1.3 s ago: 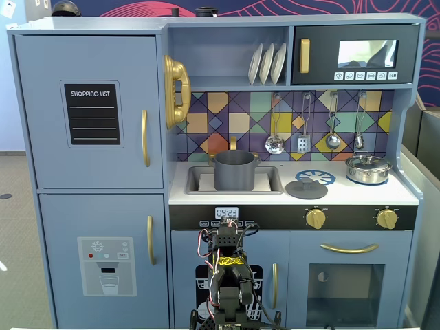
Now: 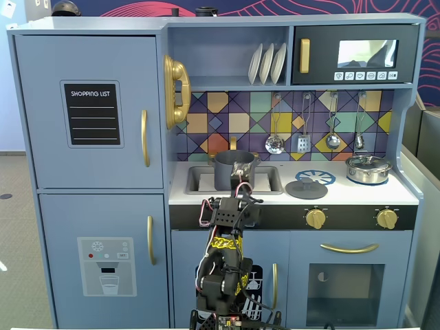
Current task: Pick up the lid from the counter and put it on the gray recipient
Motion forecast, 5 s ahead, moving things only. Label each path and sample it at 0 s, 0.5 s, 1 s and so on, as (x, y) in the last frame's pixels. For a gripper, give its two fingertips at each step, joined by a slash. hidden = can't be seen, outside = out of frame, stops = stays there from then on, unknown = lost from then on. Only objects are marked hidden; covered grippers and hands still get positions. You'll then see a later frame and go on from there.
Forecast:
gray pot lid: (307, 189) (307, 189) (307, 189) (307, 189) (307, 189) (310, 190) (301, 177) (291, 163) (264, 153) (243, 150) (236, 154)
black robot gripper: (243, 204)/(250, 204) (270, 190)/(281, 189) (291, 183)/(305, 180) (304, 183)/(318, 181) (306, 184)/(320, 182) (308, 184)/(315, 184) (299, 171)/(305, 170) (289, 158)/(296, 157) (261, 147)/(268, 147) (239, 144)/(246, 144) (233, 147)/(240, 147)

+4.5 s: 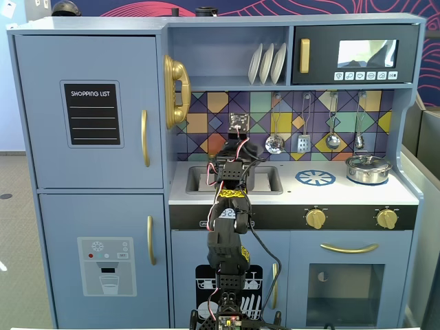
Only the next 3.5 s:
gray pot lid: (243, 150) (236, 154) stops
black robot gripper: (239, 144)/(246, 144) (233, 147)/(240, 147) (232, 150)/(239, 150) (232, 150)/(246, 150) (227, 163)/(240, 163) (225, 184)/(236, 184) (231, 229)/(237, 230) (230, 235)/(234, 235)

